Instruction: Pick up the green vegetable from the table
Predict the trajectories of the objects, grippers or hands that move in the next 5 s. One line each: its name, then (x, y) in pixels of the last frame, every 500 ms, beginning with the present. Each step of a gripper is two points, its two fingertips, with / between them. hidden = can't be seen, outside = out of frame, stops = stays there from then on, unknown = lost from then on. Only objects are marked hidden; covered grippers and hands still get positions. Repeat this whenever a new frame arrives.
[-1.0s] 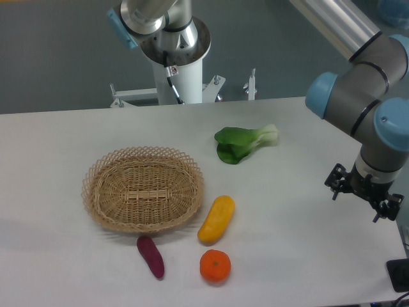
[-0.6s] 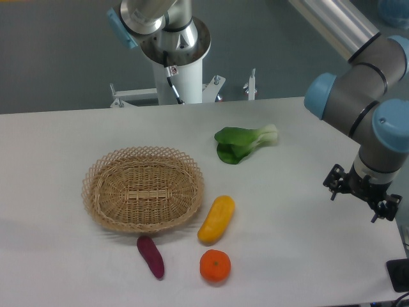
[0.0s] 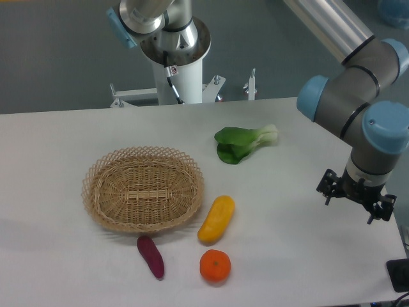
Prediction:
green bok choy: (243, 144) (243, 144) (243, 144) (243, 144) (243, 144) (243, 144) (243, 144) (243, 144) (243, 144) (253, 150) (272, 160)
gripper: (368, 217)/(330, 201) (356, 208)/(318, 191) (323, 192)/(289, 174) (278, 170)/(255, 145) (260, 152)/(243, 126) (259, 149)/(242, 125) (260, 150)/(243, 126) (258, 148)/(241, 125) (256, 143)/(244, 125) (260, 142)/(252, 131) (287, 153)/(276, 143)

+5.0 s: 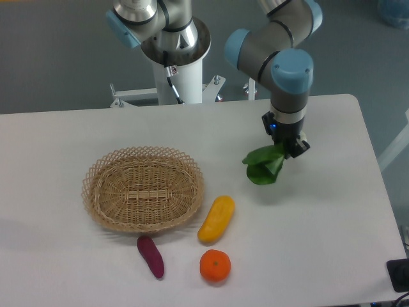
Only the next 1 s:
green bok choy: (272, 160) (291, 198) (306, 221)
gripper: (287, 153)/(276, 143) (309, 187)/(296, 178) (325, 208)/(311, 199)

